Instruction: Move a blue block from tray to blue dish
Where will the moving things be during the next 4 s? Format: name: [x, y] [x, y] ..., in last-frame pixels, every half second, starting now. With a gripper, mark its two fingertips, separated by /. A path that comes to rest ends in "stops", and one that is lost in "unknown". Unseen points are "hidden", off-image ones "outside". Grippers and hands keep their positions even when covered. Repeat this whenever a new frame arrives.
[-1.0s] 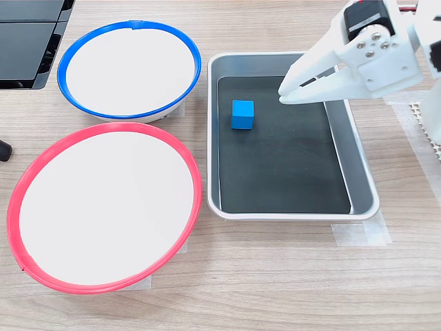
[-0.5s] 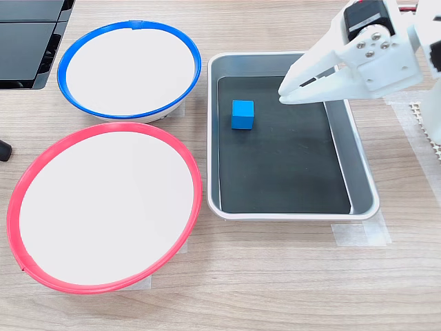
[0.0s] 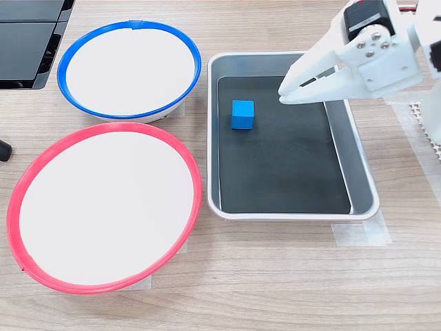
blue block: [243, 114] [243, 114] [243, 114] [244, 114] [239, 99] [173, 49] [114, 88] [119, 86] [124, 84]
white robot gripper: [280, 93]/[281, 101] [276, 86]/[280, 93] [256, 53]/[274, 58] [232, 104]/[268, 103] [224, 101]/[252, 102] [153, 41]/[192, 46] [96, 49]/[158, 56] [187, 75]/[219, 83] [279, 102]/[280, 110]

